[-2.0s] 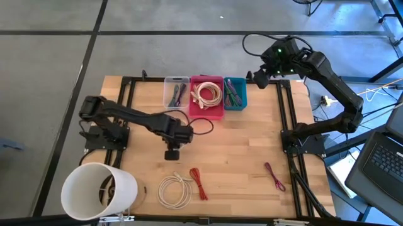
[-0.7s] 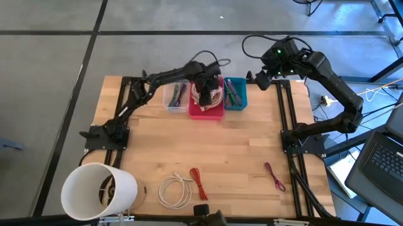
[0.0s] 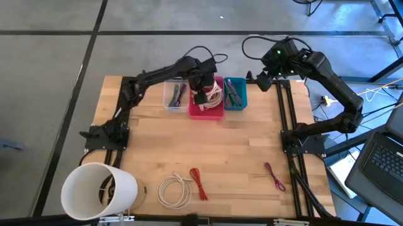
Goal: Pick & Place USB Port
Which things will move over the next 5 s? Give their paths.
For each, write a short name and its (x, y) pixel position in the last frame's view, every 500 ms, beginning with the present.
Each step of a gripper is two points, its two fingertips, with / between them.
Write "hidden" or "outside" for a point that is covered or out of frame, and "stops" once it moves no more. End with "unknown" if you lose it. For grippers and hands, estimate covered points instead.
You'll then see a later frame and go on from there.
white coiled cable: (174, 191) (174, 191) (174, 191) (174, 191) (169, 191) (183, 156) (210, 99) (206, 94) (205, 97) stops
robot's left gripper: (200, 90)/(202, 98) (192, 135)/(192, 145) (173, 171)/(170, 179) (172, 174)/(168, 182) (164, 183)/(164, 184) (180, 158)/(180, 159) (198, 81)/(198, 81) (198, 87)/(198, 88) (198, 82)/(201, 87) (200, 104)/(205, 110) (198, 143)/(205, 146)

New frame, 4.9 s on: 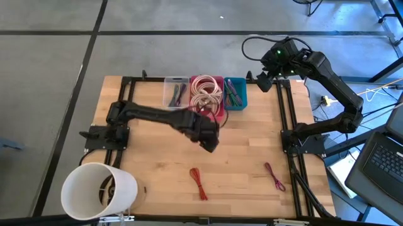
red bundled cable: (198, 183) (198, 183) (198, 183) (204, 185) (197, 162) (208, 98) (222, 67) (226, 63) (227, 63) (244, 60) (239, 77)
robot's left gripper: (198, 137)/(205, 141) (197, 166)/(205, 166) (199, 183)/(206, 182) (204, 184)/(207, 184) (197, 162)/(197, 162) (203, 101)/(203, 101) (224, 62)/(224, 62) (229, 64)/(229, 65) (229, 66)/(229, 66) (228, 67)/(228, 71) (218, 70)/(220, 74)
robot's right gripper: (257, 77)/(263, 70) (256, 75)/(261, 68) (258, 74)/(264, 66) (259, 74)/(264, 66) (259, 74)/(265, 66) (259, 77)/(264, 70) (241, 75)/(243, 68) (232, 72)/(234, 65) (227, 72)/(228, 69) (247, 61)/(248, 61) (243, 85)/(244, 85)

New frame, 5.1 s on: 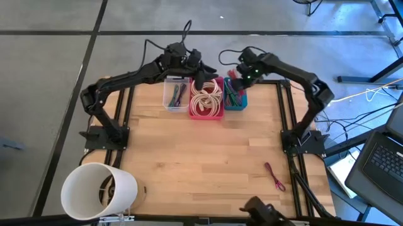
red bundled cable: (236, 82) (234, 89) stops
maroon bundled cable: (275, 177) (275, 177) (275, 177) (275, 177) (275, 177) (275, 177) (275, 177) (275, 177) (262, 161) (242, 115) (231, 96)
robot's left gripper: (217, 71)/(218, 75) (214, 69)/(215, 74) (214, 69)/(215, 74) (213, 72)/(214, 77) (212, 71)/(213, 76) (211, 71)/(213, 75) (212, 71)/(213, 75) (212, 71)/(213, 75) (211, 71)/(213, 76) (216, 72)/(217, 76) (225, 80)/(224, 86)
robot's right gripper: (240, 88)/(241, 88) (236, 92)/(237, 92) (235, 95)/(238, 94) (247, 103)/(254, 98) (265, 141)/(273, 139) (270, 161)/(279, 156) (271, 175)/(277, 169) (271, 179)/(276, 174) (266, 174)/(266, 174) (243, 118)/(243, 118) (232, 91)/(232, 91)

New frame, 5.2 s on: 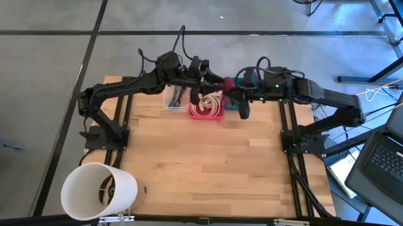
maroon bundled cable: (227, 89) (224, 90) (221, 89) (215, 79) (179, 73) (178, 84) (177, 94) stops
robot's left gripper: (225, 81)/(224, 87) (225, 86)/(224, 92) (225, 91)/(225, 91) (218, 79)/(218, 79) (182, 67)/(183, 67) (181, 88)/(182, 88) (181, 95)/(181, 95) (181, 84)/(187, 86) (201, 84)/(202, 90) (181, 107)/(182, 112) (172, 119)/(173, 122)
robot's right gripper: (224, 92)/(224, 92) (219, 92)/(219, 92) (219, 93)/(220, 89) (245, 88)/(254, 75) (271, 84)/(283, 74) (277, 86)/(289, 75) (282, 87)/(295, 77) (283, 86)/(295, 77) (269, 83)/(279, 73) (252, 93)/(260, 83) (248, 94)/(252, 89)

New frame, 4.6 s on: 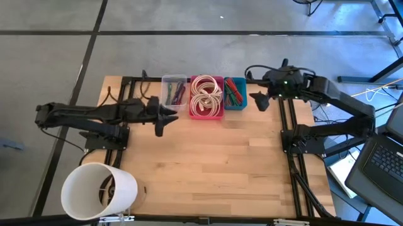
robot's left gripper: (178, 112)/(179, 116) (172, 120)/(173, 122) (172, 122)/(172, 123) (170, 117)/(174, 123) (170, 117)/(174, 123) (170, 117)/(174, 123) (170, 117)/(174, 123) (170, 117)/(174, 123) (170, 117)/(174, 123) (169, 114)/(173, 121) (161, 110)/(162, 121)
robot's right gripper: (250, 94)/(258, 84) (249, 93)/(251, 91) (249, 94)/(250, 93) (242, 100)/(247, 89) (241, 108)/(245, 95) (251, 130)/(248, 117) (251, 127)/(253, 113) stops

